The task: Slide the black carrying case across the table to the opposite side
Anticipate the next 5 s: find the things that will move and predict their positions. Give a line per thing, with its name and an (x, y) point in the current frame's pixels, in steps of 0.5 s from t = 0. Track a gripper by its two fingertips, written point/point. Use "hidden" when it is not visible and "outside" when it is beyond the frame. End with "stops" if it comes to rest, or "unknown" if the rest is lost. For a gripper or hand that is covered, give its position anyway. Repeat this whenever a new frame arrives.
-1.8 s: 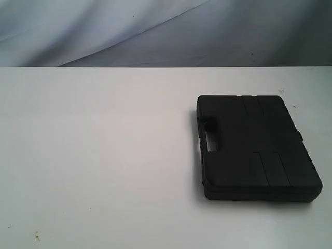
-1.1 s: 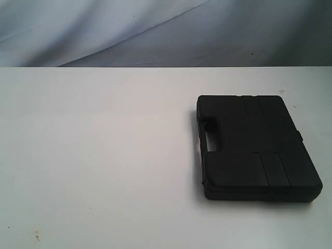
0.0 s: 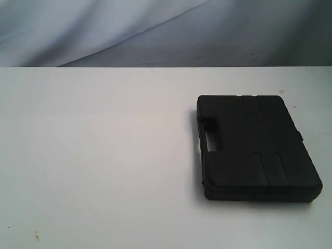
black carrying case: (256, 147) (256, 147) (256, 147) (256, 147) (256, 147) (256, 147) (256, 147) (256, 147) (256, 147) (253, 148) (243, 149)
robot's right gripper: outside outside (297, 71)/(297, 71) (219, 88)/(219, 88) (204, 103)/(204, 103) (209, 128)/(209, 128) (199, 134)/(208, 135) (193, 139)/(206, 140) (195, 147)/(205, 148) (196, 147)/(203, 148) (188, 146)/(195, 147)

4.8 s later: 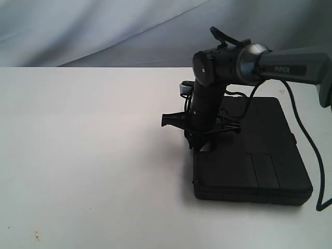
black carrying case: (248, 149) (236, 149) (223, 149) (209, 146) (203, 145) (204, 144) (206, 143) (209, 142) stops
robot's right gripper: (190, 146)/(197, 147) (181, 146)/(188, 147) (167, 143)/(174, 144) (155, 140)/(162, 141) (149, 139)/(156, 140) (148, 139)/(156, 141) (143, 139)/(159, 141) (148, 135)/(163, 138) (153, 131)/(169, 132) (155, 126)/(171, 128) (170, 113)/(180, 114)

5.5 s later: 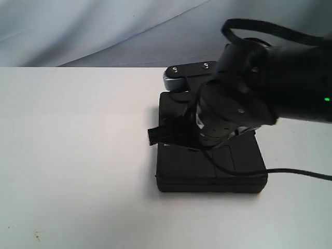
robot's right gripper: (193, 143)/(193, 143) (219, 135)/(219, 135) (279, 137)/(279, 137) (320, 151)/(320, 151) outside outside stops

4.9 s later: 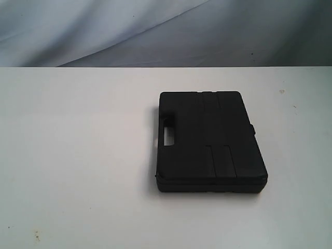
robot's left gripper: outside outside outside outside (15, 79)/(15, 79) (102, 122)/(102, 122) (143, 116)/(143, 116) (158, 122)/(158, 122) (170, 125)/(170, 125) (162, 124)/(175, 124) (160, 127)/(173, 127)

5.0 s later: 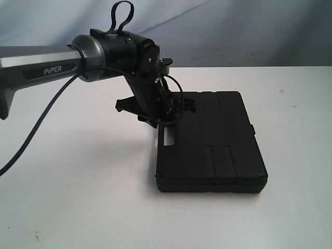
black carrying case: (210, 142) (210, 142) (199, 142) (188, 142) (169, 139) (145, 136) (122, 132) (103, 131) (92, 131) stops
robot's left gripper: (160, 127)/(173, 127) (161, 136)/(171, 137) (161, 135)/(169, 136) (149, 135)/(157, 135) (123, 132)/(130, 132) (89, 133)/(96, 132) (83, 134)/(89, 134) (68, 135)/(74, 134) (54, 136)/(60, 136) (54, 136)/(60, 136) (47, 135)/(63, 133)

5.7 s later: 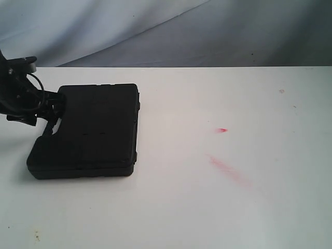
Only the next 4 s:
robot's left gripper: (39, 121)/(59, 119) (45, 127)/(59, 124) (35, 140)/(36, 140) (10, 127)/(10, 127) outside outside outside outside outside

